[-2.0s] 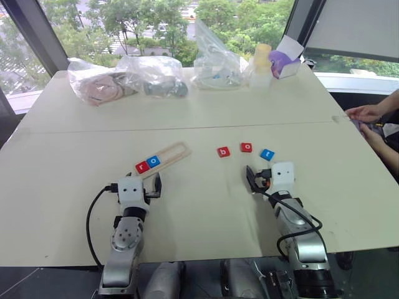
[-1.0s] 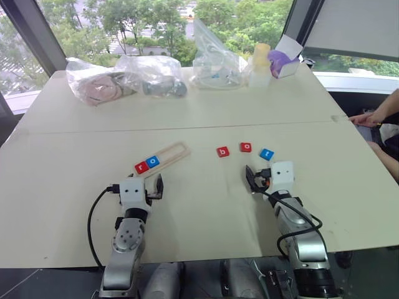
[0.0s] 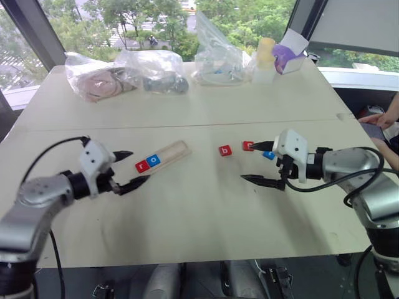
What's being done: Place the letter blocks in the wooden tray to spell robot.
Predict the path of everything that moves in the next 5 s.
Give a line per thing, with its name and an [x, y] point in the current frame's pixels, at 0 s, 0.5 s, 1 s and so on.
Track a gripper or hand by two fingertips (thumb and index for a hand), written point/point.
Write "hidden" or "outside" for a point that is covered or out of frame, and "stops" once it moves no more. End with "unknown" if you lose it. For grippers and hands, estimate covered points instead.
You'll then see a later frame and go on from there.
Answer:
wooden tray: [163, 159] [163, 158] [164, 157] [167, 156] [171, 157] [187, 167] [209, 187] [213, 197] [213, 200] [207, 200] [208, 200]
red letter r block: [142, 166] [142, 165] [144, 164] [147, 163] [150, 163] [166, 170] [185, 185] [188, 194] [187, 198] [182, 199] [183, 199]
blue letter o block: [153, 161] [153, 159] [155, 158] [157, 157] [163, 158] [180, 166] [202, 185] [206, 194] [205, 197] [199, 197] [200, 197]
left gripper: [133, 153]/[151, 175] [125, 150]/[133, 172] [136, 156]/[143, 176] [145, 155]/[153, 174] [149, 156]/[156, 174] [166, 162]/[170, 182] [186, 176]/[187, 199] [190, 185]/[191, 209] [187, 188]/[188, 214] [176, 186]/[176, 215] [147, 178]/[155, 204]
right gripper: [249, 146]/[240, 176] [239, 159]/[233, 191] [242, 163]/[233, 193] [245, 163]/[234, 194] [246, 162]/[234, 193] [247, 160]/[235, 191] [246, 158]/[235, 189] [245, 160]/[235, 191] [244, 155]/[231, 183] [240, 142]/[223, 163] [217, 147]/[209, 156]
hand on the left: [358, 120]/[363, 123] [364, 121]/[368, 125] [367, 121]/[371, 125] [368, 123]/[372, 127] [367, 125]/[371, 129] [369, 126]/[374, 130] [368, 125]/[373, 129] [366, 124]/[371, 128] [363, 123]/[368, 126] [355, 119]/[360, 122] [358, 120]/[362, 123]
hand on the right: [372, 138]/[374, 143] [374, 137]/[376, 141] [375, 139]/[378, 143] [375, 140]/[378, 145] [375, 142]/[378, 147] [377, 144]/[380, 148] [376, 142]/[379, 147] [375, 141]/[378, 146] [371, 139]/[374, 144] [363, 135]/[366, 140] [367, 136]/[369, 141]

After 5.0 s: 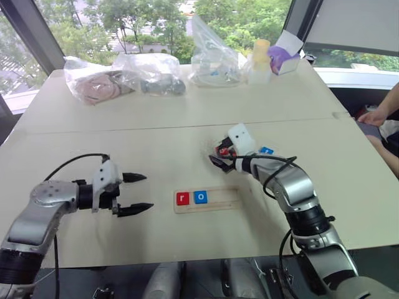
red letter b block: [222, 151] [219, 151] [227, 154] [262, 181] [266, 189] [267, 190] [258, 190] [235, 191] [224, 196] [219, 196] [216, 196]
left gripper: [147, 178]/[155, 204] [158, 164]/[166, 192] [160, 163]/[168, 191] [169, 166]/[174, 196] [172, 167]/[177, 196] [174, 168]/[177, 199] [174, 169]/[178, 200] [174, 171]/[178, 201] stops
right gripper: [217, 147]/[209, 156] [213, 147]/[207, 156] [223, 149]/[220, 157] [257, 173]/[251, 183] [262, 180]/[255, 193] [264, 177]/[262, 200] [257, 178]/[256, 202] [235, 184]/[236, 199] [225, 188]/[225, 203] [220, 188]/[221, 203] [216, 188]/[216, 202]

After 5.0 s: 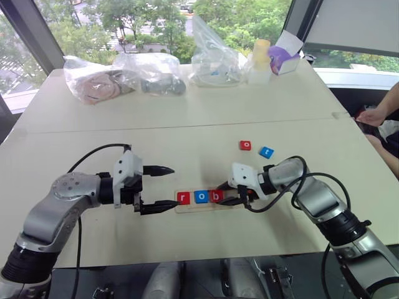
red letter o block: [245, 145] [245, 145] [244, 145] [244, 145] [244, 142] [245, 139] [264, 175] [266, 186] [266, 187] [258, 188] [247, 190]
left gripper: [175, 171]/[181, 202] [176, 171]/[181, 202] [177, 172]/[182, 203] [179, 169]/[184, 201] [180, 169]/[186, 200] [180, 168]/[186, 199] [181, 169]/[188, 201] [182, 168]/[187, 199] stops
right gripper: [216, 188]/[216, 202] [213, 173]/[216, 201] [244, 140]/[232, 148] [242, 138]/[231, 146] [244, 137]/[233, 144] [248, 136]/[239, 140] [269, 173]/[258, 175] [268, 173]/[249, 183] [264, 173]/[259, 200] [255, 179]/[254, 203] [245, 182]/[245, 201]

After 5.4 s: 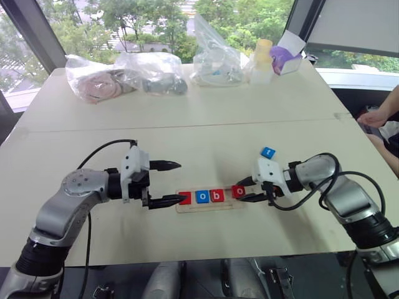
blue letter o block: [202, 197] [201, 197] [201, 197] [198, 197] [196, 197] [196, 196] [196, 196] [194, 196] stops
red letter b block: [217, 196] [217, 196] [215, 196] [211, 196] [209, 196] [208, 195] [208, 194] [207, 194] [206, 194] stops
red letter o block: [238, 191] [232, 195] [228, 194] [223, 195] [221, 195] [221, 194] [220, 193] [219, 193] [218, 193] stops
blue letter t block: [267, 153] [267, 153] [267, 153] [267, 153] [267, 153] [267, 153] [267, 153] [266, 152] [265, 151] hidden [263, 183]
right gripper: [236, 184]/[238, 199] [230, 188]/[231, 203] [225, 187]/[226, 201] [221, 188]/[222, 202] [223, 180]/[222, 196] [234, 158]/[228, 177] [246, 136]/[234, 159] [260, 137]/[243, 149] [265, 144]/[248, 149] [268, 152]/[255, 153] [266, 174]/[252, 175]
hand on the left: [358, 120]/[362, 125] [356, 119]/[361, 124] [356, 119]/[360, 123] [356, 119]/[360, 123] [356, 119]/[360, 124] [357, 120]/[361, 124] [358, 120]/[362, 125] [355, 119]/[360, 123] [354, 119]/[358, 122] [354, 114]/[355, 118] [350, 115]/[357, 117]
hand on the right: [367, 135]/[369, 140] [361, 127]/[365, 134] [363, 131]/[366, 136] [363, 132]/[366, 137] [364, 133]/[367, 138] [365, 134]/[368, 139] [367, 135]/[370, 140] [364, 134]/[367, 138] [363, 133]/[366, 137] [358, 127]/[362, 134] [355, 128]/[360, 134]

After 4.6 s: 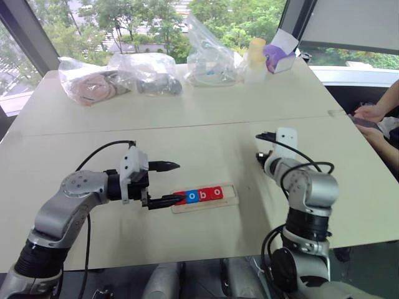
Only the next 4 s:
blue letter t block: hidden [263, 183] [264, 187] [263, 186] [257, 183] [239, 189] [233, 192] stops
right gripper: [269, 154]/[257, 154] [265, 178]/[251, 180] [267, 157]/[253, 179] [265, 172]/[262, 196] [257, 176]/[255, 191] [238, 182]/[238, 196] [233, 185]/[233, 200] [230, 183]/[231, 200] [227, 179]/[230, 204]
hand on the left: [355, 111]/[354, 116] [349, 116]/[358, 117] [357, 120]/[368, 121] [356, 118]/[365, 120] [355, 108]/[352, 114] [347, 108]/[351, 116] [360, 112]/[353, 117] [377, 127]/[363, 127] [369, 133]/[362, 129]
hand on the right: [356, 125]/[360, 132] [356, 129]/[361, 135] [365, 133]/[368, 139] [364, 133]/[368, 138] [367, 137]/[370, 142] [370, 140]/[373, 145] [365, 130]/[365, 133] [370, 133]/[362, 129] outside

